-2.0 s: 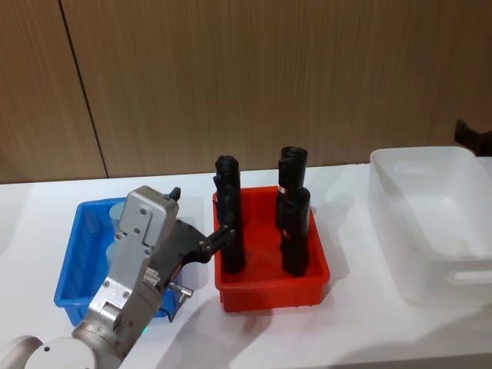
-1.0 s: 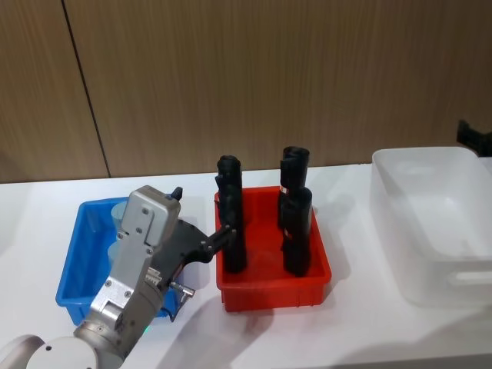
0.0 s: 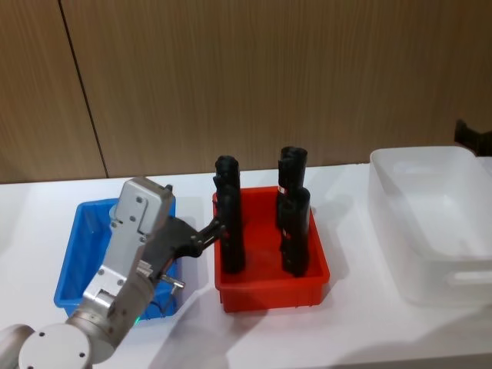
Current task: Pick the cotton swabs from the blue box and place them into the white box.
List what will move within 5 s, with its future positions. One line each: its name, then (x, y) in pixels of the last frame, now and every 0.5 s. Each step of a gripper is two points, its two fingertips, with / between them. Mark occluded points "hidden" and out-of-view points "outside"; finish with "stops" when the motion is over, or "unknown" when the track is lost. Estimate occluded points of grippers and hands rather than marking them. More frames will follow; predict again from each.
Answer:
cotton swab jar with blue lid: (125, 266) (125, 266) (125, 266) (125, 266) (125, 266) (125, 266) (126, 266) (128, 265) (137, 251) (154, 217) (177, 187)
robot's left gripper: (171, 193)/(220, 216) (133, 202)/(182, 218) (115, 217)/(163, 226) (103, 233)/(149, 237) (93, 245)/(138, 247) (92, 251)/(136, 254) (99, 251)/(141, 254) (113, 252)/(140, 254) (114, 245)/(142, 248) (126, 201)/(155, 209) (160, 167)/(188, 180)

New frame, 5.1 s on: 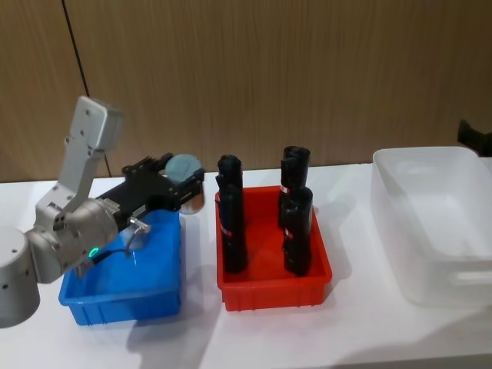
cotton swab jar with blue lid: (185, 184) (221, 178) (258, 173) (278, 169) (284, 167) stops
robot's left gripper: (168, 164)/(195, 177) (214, 153)/(239, 171) (252, 147)/(273, 165) (267, 142)/(287, 160) (273, 140)/(291, 158) stops
robot's right gripper: (460, 122)/outside (460, 122)/outside (459, 122)/outside (460, 122)/outside (461, 116)/outside (452, 113)/outside (433, 124)/(476, 104) (417, 138)/(455, 114) (407, 150)/(440, 122) (389, 161)/(418, 127) (371, 171)/(401, 139)

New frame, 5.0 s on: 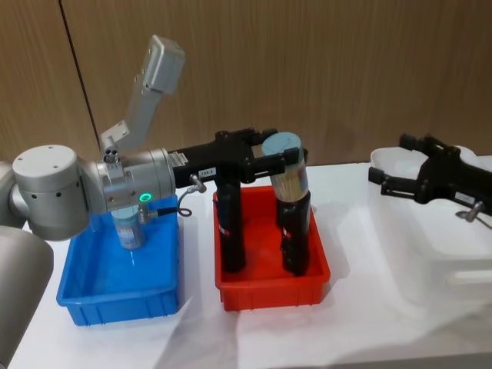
robot's right gripper: (371, 171)/(401, 139) (356, 180)/(385, 148) (344, 185)/(371, 151) (329, 187)/(353, 152) (313, 188)/(337, 152) (303, 185)/(326, 149) (296, 188)/(318, 151) (290, 196)/(311, 159) (286, 198)/(306, 161) (282, 198)/(303, 161) (282, 191)/(297, 165)

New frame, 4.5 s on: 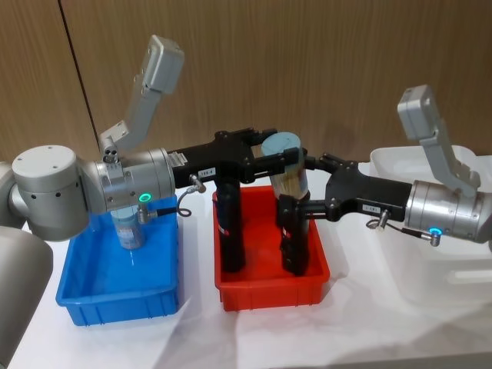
cotton swab jar with blue lid: (286, 167) (285, 166) (285, 165) (287, 163) (300, 161) (331, 153) (383, 139) (434, 130) (460, 179) (465, 228) (465, 228)
robot's right gripper: (282, 198)/(303, 161) (282, 191)/(297, 165) (282, 188)/(296, 165) (282, 187)/(296, 164) (289, 186)/(303, 164) (324, 175)/(341, 158) (370, 158)/(390, 145) (424, 145)/(448, 137) (453, 144)/(489, 134) (461, 141)/outside (463, 139)/outside

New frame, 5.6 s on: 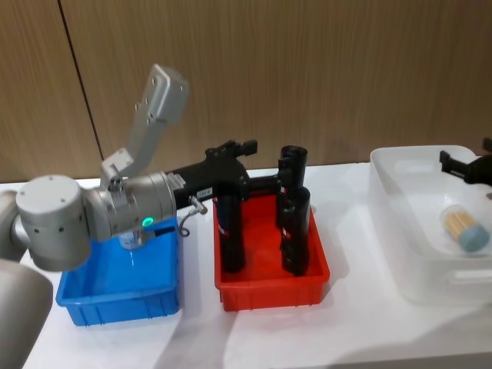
robot's left gripper: (254, 150)/(287, 178) (235, 164)/(273, 192) (217, 176)/(258, 203) (198, 186)/(243, 212) (180, 195)/(229, 218) stops
robot's right gripper: (442, 154)/(484, 141) (416, 173)/(459, 158) (392, 192)/(436, 176) (371, 210)/(417, 192) (356, 224)/(404, 206) (353, 227)/(403, 209) (353, 227)/(403, 209) (348, 225)/(396, 207) (332, 225)/(377, 206) (317, 227)/(358, 207) (305, 225)/(343, 204)

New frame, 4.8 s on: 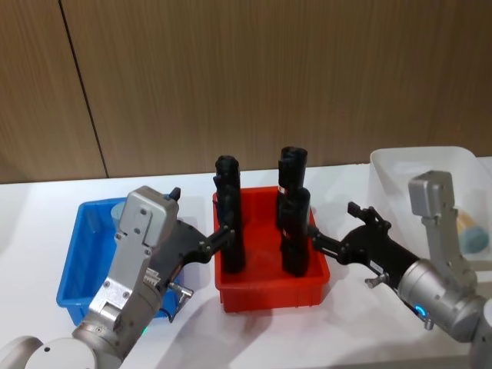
black garbage bag roll: (295, 231) (295, 231) (295, 231) (295, 231) (295, 231) (295, 231) (297, 230) (297, 226) (313, 203) (343, 167) (373, 131)
robot's right gripper: (310, 226)/(349, 205) (300, 223)/(337, 201) (293, 219)/(329, 198) (290, 215)/(325, 194) (286, 212)/(321, 192) (281, 211)/(315, 191) (279, 209)/(308, 192) (282, 203)/(299, 192) (285, 183)/(300, 174) (311, 139)/(327, 130) (363, 100)/(382, 92)

